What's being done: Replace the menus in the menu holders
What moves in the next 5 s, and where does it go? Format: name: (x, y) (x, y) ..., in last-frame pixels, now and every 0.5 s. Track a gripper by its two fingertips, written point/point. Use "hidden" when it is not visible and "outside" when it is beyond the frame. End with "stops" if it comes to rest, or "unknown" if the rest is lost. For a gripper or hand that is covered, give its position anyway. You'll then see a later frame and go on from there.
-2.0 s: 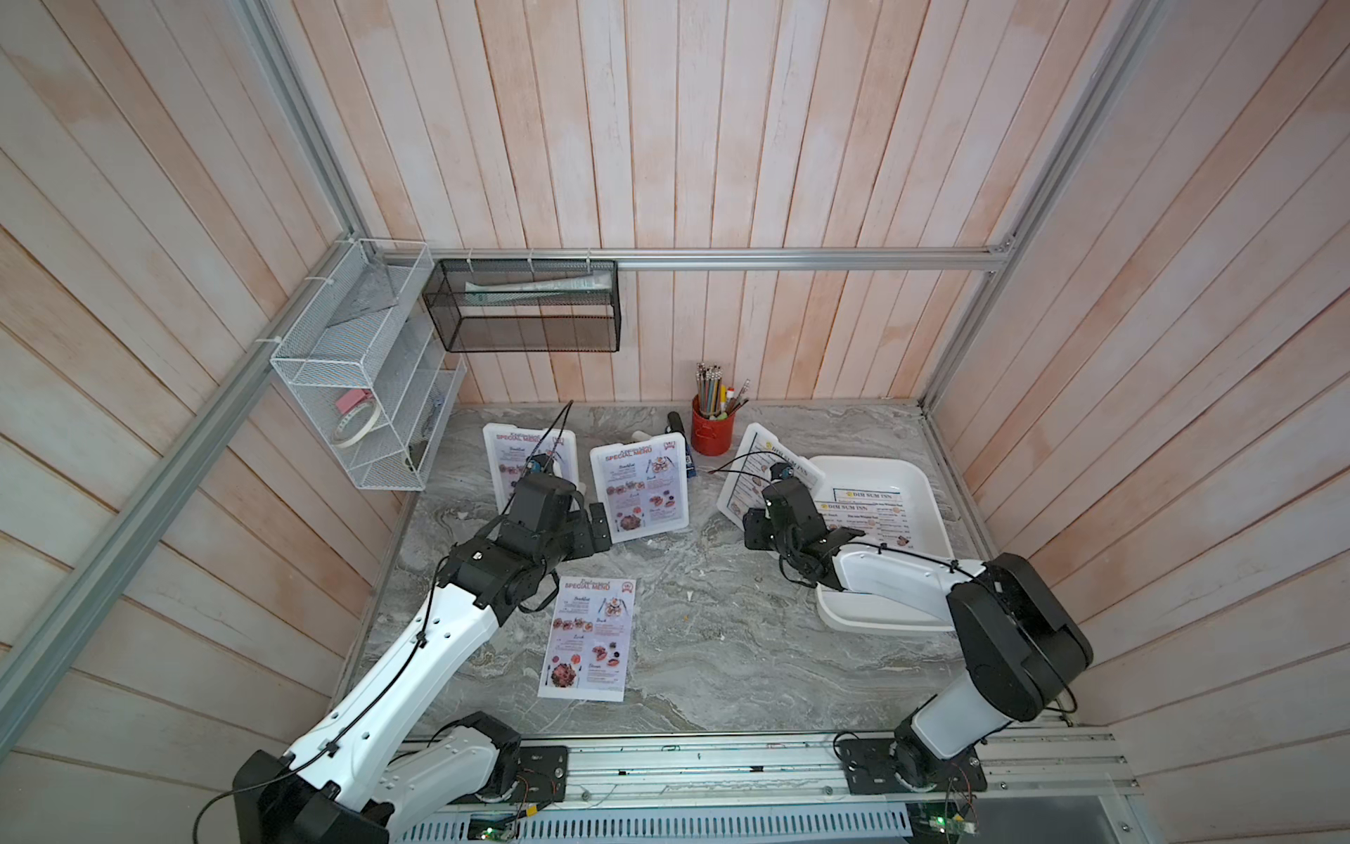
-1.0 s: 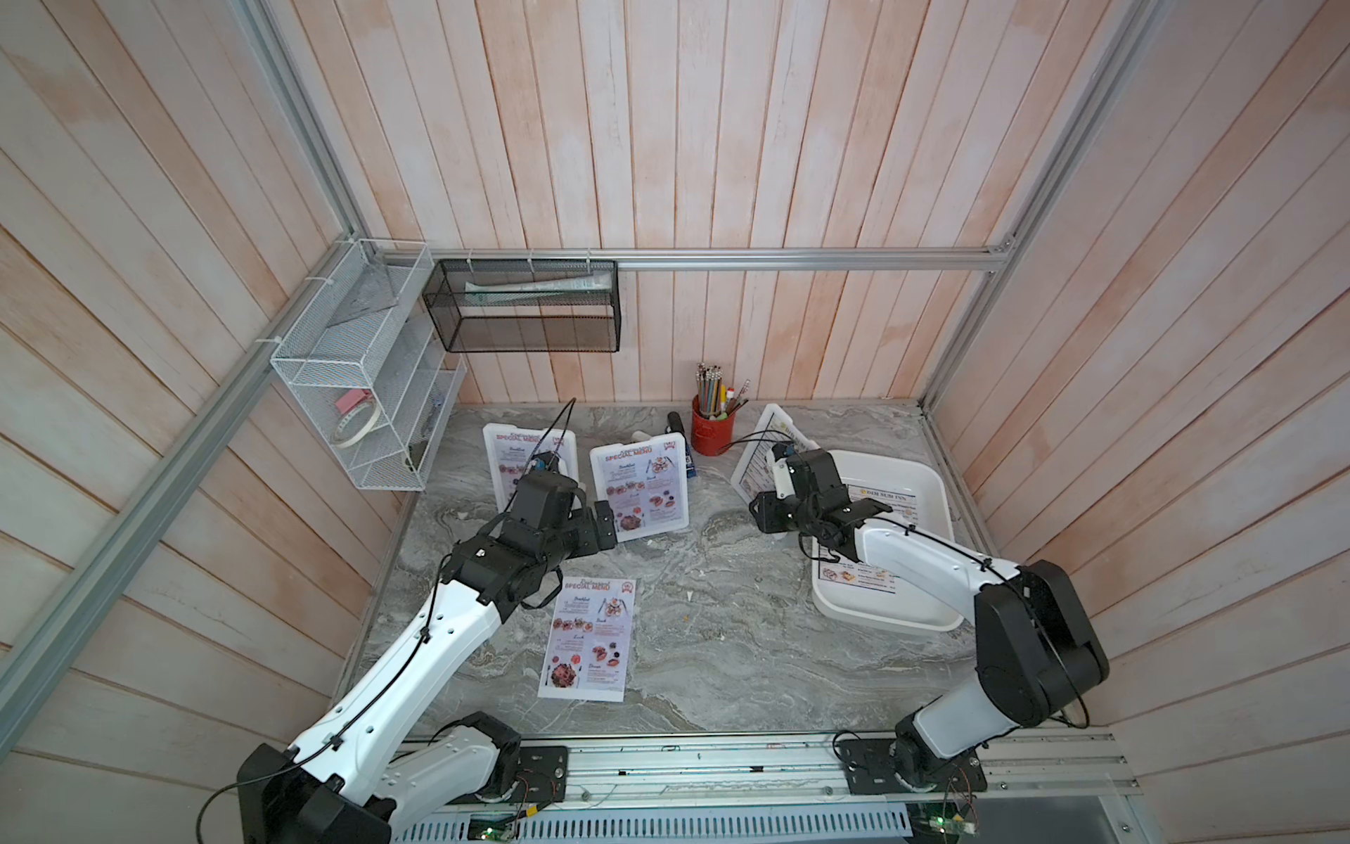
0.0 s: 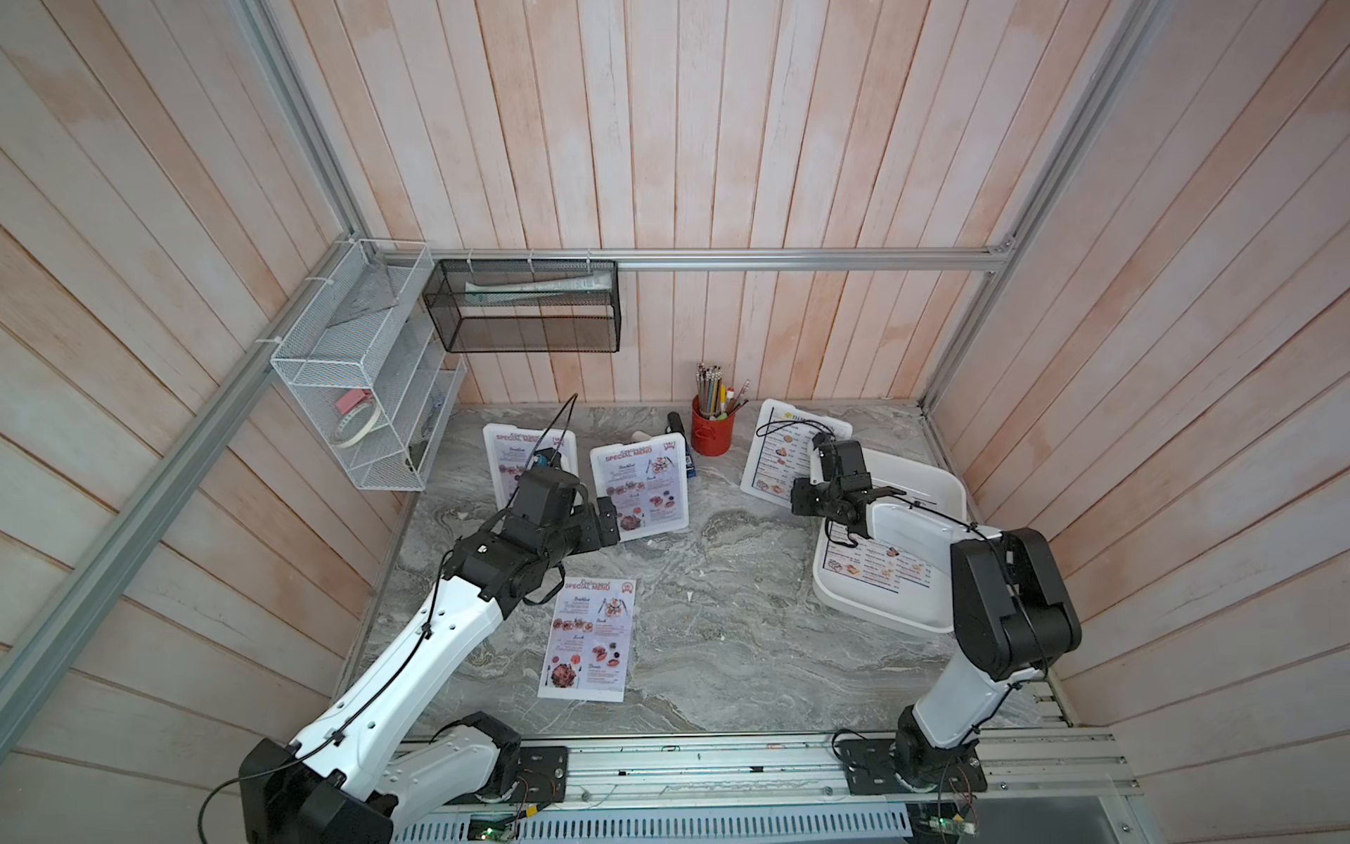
robot's left gripper: (559, 521)/(614, 511) (563, 520)/(617, 510) (564, 517)/(618, 507) (564, 517)/(618, 507) (563, 518)/(617, 509) (560, 530)/(615, 521) (545, 538)/(599, 527) stops
robot's right gripper: (792, 493)/(806, 494) (790, 468)/(809, 468) (776, 464)/(792, 465) (766, 444)/(781, 448) (755, 443)/(769, 445) (702, 475)/(717, 465) (668, 478)/(679, 465) (674, 512)/(681, 498) (664, 505)/(675, 493) (670, 500)/(675, 496) (680, 503)/(686, 498)

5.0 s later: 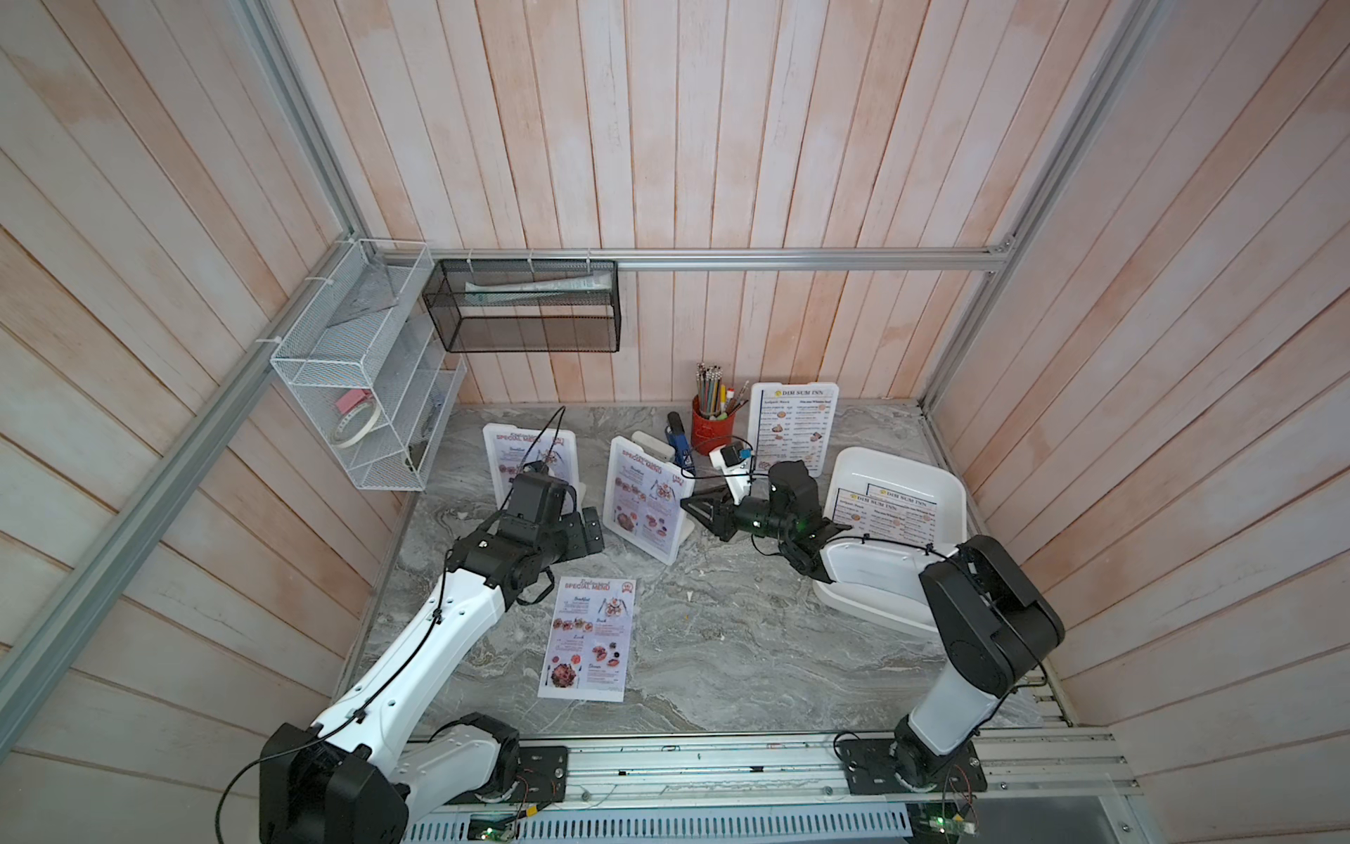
white menu holder: (648, 500) (647, 504) (670, 531) (687, 549) stops
pink special menu sheet: (645, 502) (644, 504) (668, 532) (683, 551) stops
robot's left gripper: (543, 537)/(596, 525) (545, 537)/(598, 525) (596, 544)/(647, 539) (613, 535)/(662, 530) (609, 530)/(659, 525) (585, 539)/(637, 532) stops
robot's right gripper: (681, 503)/(686, 498) (680, 499)/(684, 496) (709, 541)/(713, 537) (709, 577)/(720, 568) (719, 532)/(734, 521) (699, 489)/(707, 487) (692, 517)/(701, 514) (691, 519)/(700, 517) (690, 518)/(695, 517) (692, 515)/(695, 514) (696, 509)/(699, 508)

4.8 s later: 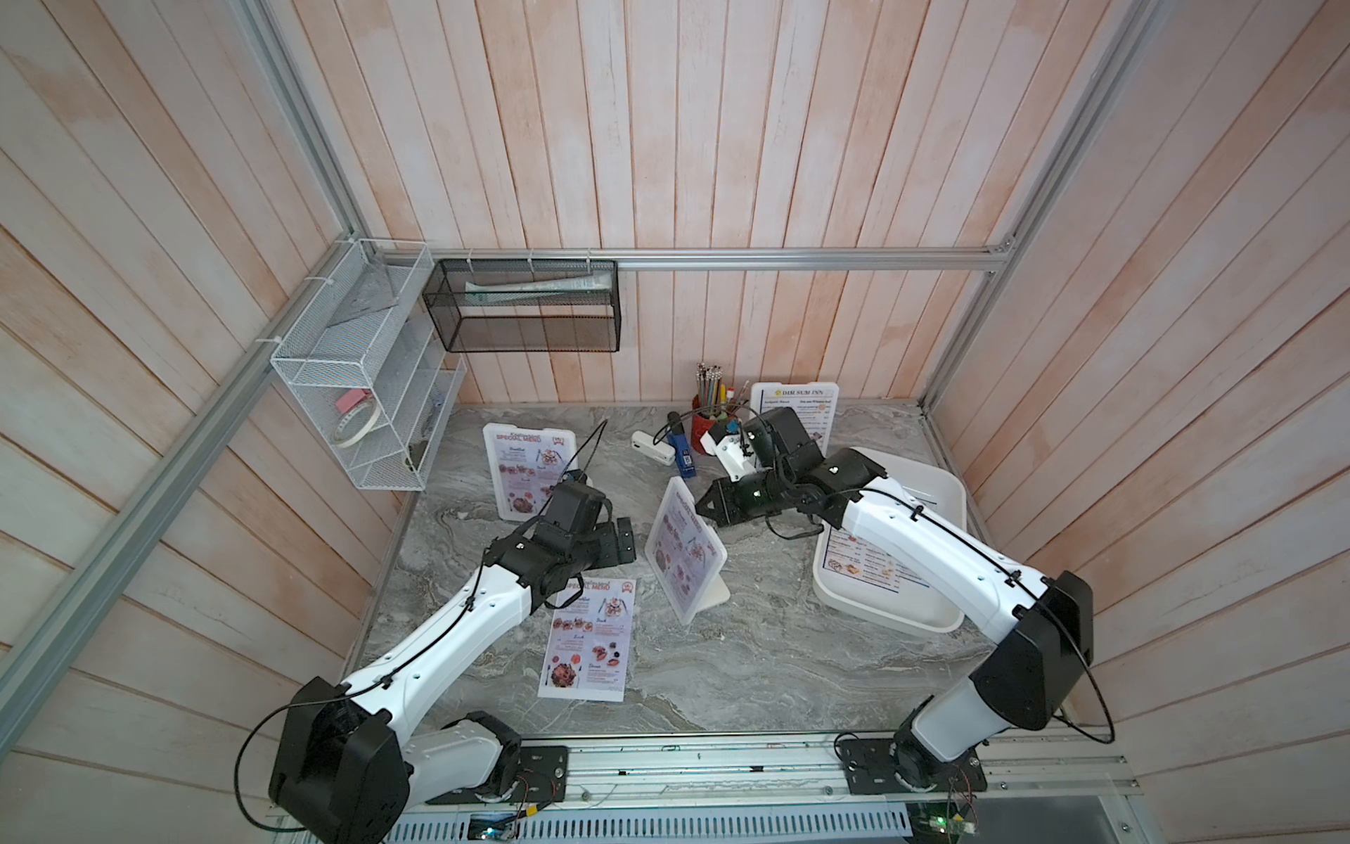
pink special menu sheet: (681, 551) (681, 551) (681, 551) (688, 551) (689, 549) (691, 543) (694, 535) (695, 514) (693, 446) (690, 378) (619, 483)
robot's left gripper: (579, 543)/(631, 535) (578, 543)/(631, 535) (578, 545)/(630, 537) (578, 545)/(630, 537) (578, 545)/(630, 537) (576, 543)/(628, 535) (552, 528)/(606, 517) (550, 523)/(604, 512) (550, 524)/(604, 512) (534, 525)/(588, 510) (456, 535)/(507, 502)
robot's right gripper: (696, 510)/(698, 509) (695, 511)/(701, 510) (696, 515)/(698, 514) (696, 513)/(697, 513) (696, 508)/(696, 508) (697, 488)/(698, 488) (706, 446)/(710, 445) (705, 492)/(715, 489) (703, 486)/(704, 486) (694, 380)/(694, 380) (562, 492)/(562, 492)

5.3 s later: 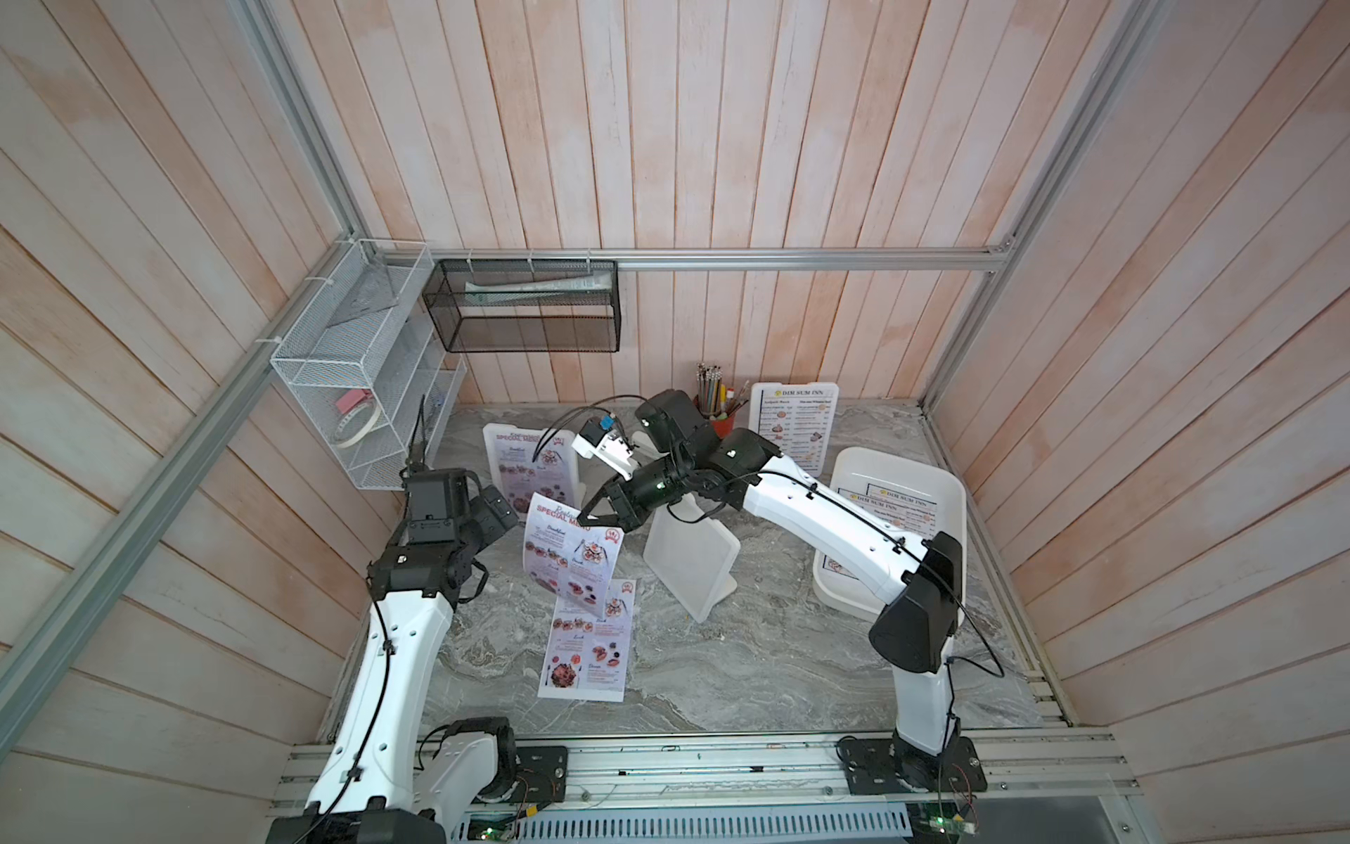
pink special menu sheet: (570, 555) (567, 574) (553, 599) stops
robot's left gripper: (448, 538)/(498, 504) (464, 538)/(513, 505) (501, 539)/(552, 515) (607, 514)/(664, 516) (700, 548)/(758, 568) (719, 554)/(777, 577) (733, 551)/(792, 574) (773, 561)/(830, 585) (790, 575)/(845, 601) stops
robot's right gripper: (578, 522)/(578, 522) (568, 525)/(572, 521) (592, 476)/(605, 466) (789, 457)/(818, 462) (876, 528)/(910, 553) (878, 530)/(910, 554) (872, 519)/(900, 540) (850, 513)/(877, 530) (875, 506)/(906, 527) (882, 509)/(913, 530) (871, 507)/(896, 525)

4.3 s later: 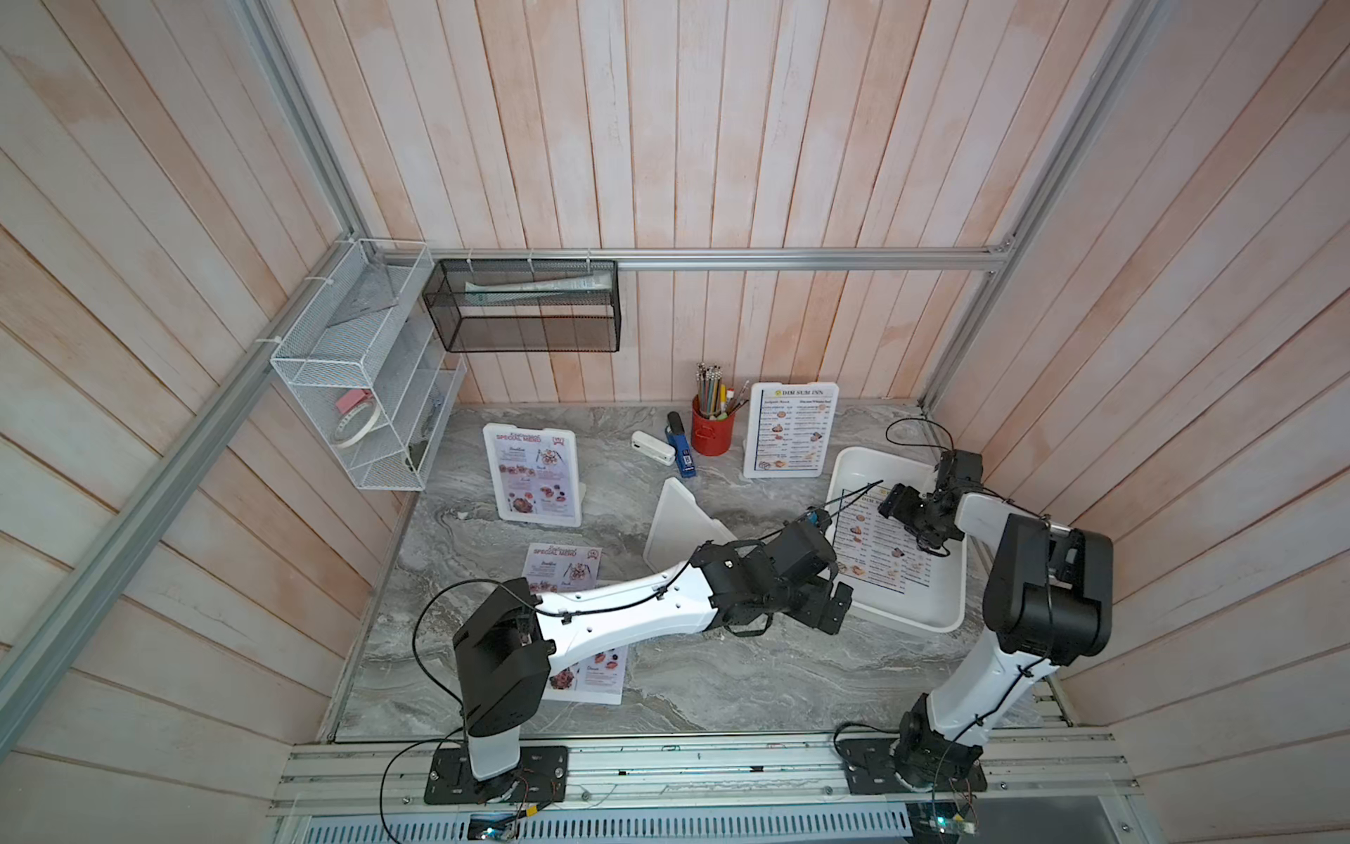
white plastic tray: (890, 540) (886, 541) (883, 542) (877, 543) (865, 548) (864, 552) stops
dim sum menu sheet: (882, 538) (878, 539) (874, 540) (868, 541) (856, 546) (855, 552) (862, 556) (863, 559) (866, 570) (870, 583) (865, 584)
robot's left gripper: (794, 578)/(849, 604) (802, 577)/(856, 601) (796, 570)/(849, 589) (789, 555)/(840, 570) (787, 558)/(838, 573) (791, 568)/(838, 583) stops
robot's right gripper: (880, 508)/(912, 529) (876, 507)/(903, 526) (864, 506)/(887, 524) (857, 511)/(876, 527) (843, 519)/(861, 532) (835, 521)/(854, 533) (830, 534)/(848, 547) (825, 545)/(842, 559) (826, 556)/(842, 576) (836, 541)/(848, 564) (848, 517)/(867, 539)

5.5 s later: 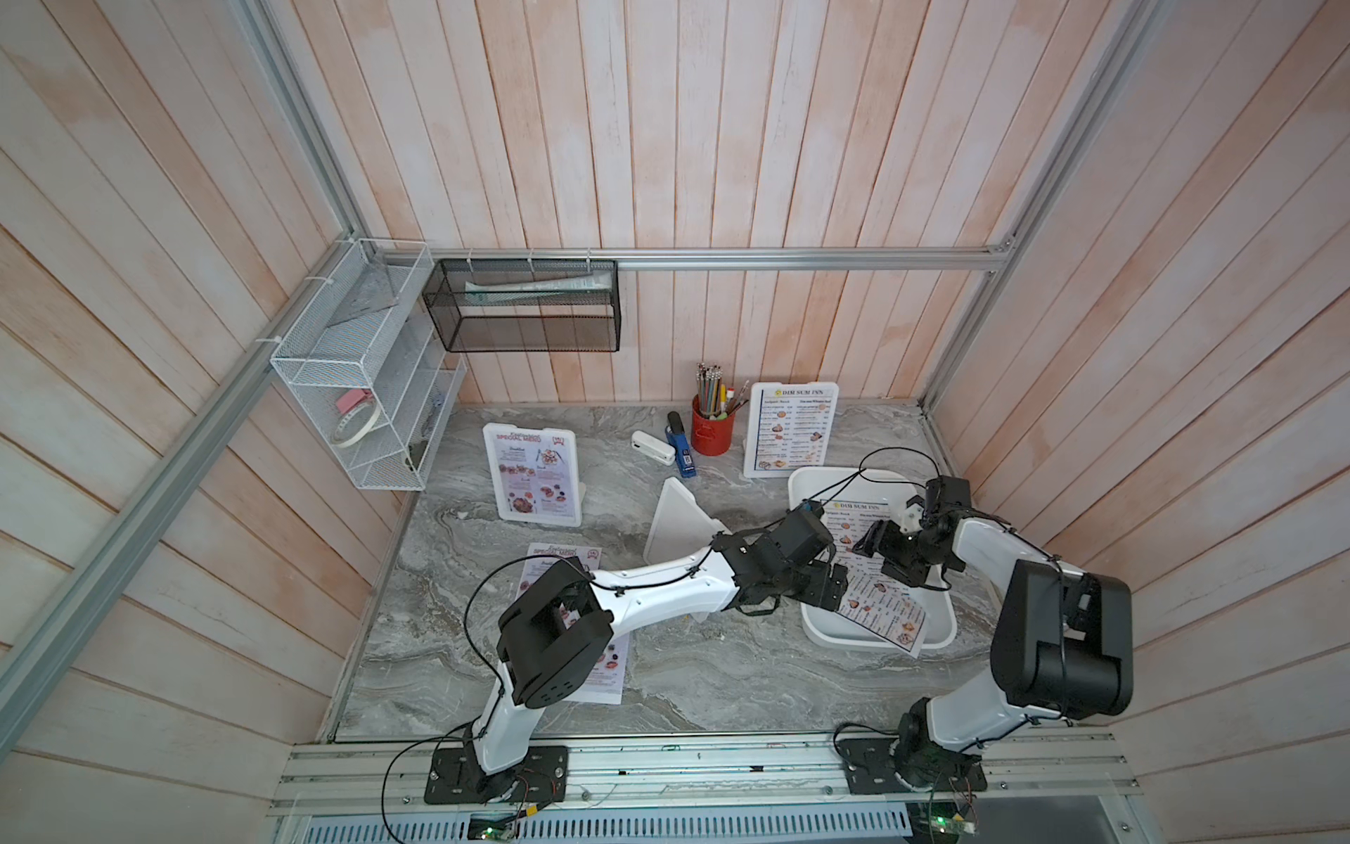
dim sum menu sheet: (867, 589) (867, 591) (867, 591) (867, 591) (867, 591) (866, 590) (862, 585) (859, 580) (856, 578) (856, 578) (854, 563)
robot's left gripper: (797, 572)/(846, 588) (801, 603)/(852, 618) (835, 616)/(883, 618) (840, 633)/(878, 625) (837, 627)/(871, 615) (833, 617)/(858, 606) (832, 604)/(852, 594) (829, 595)/(843, 588) (832, 591)/(837, 588) (835, 589)/(836, 588) (846, 574)/(846, 574)
robot's right gripper: (854, 550)/(881, 570) (850, 563)/(876, 585) (850, 562)/(876, 585) (849, 560)/(874, 583) (849, 560)/(874, 583) (849, 559)/(874, 583) (849, 560)/(874, 583) (849, 560)/(874, 583) (849, 559)/(874, 583) (849, 558)/(873, 581) (864, 513)/(888, 536)

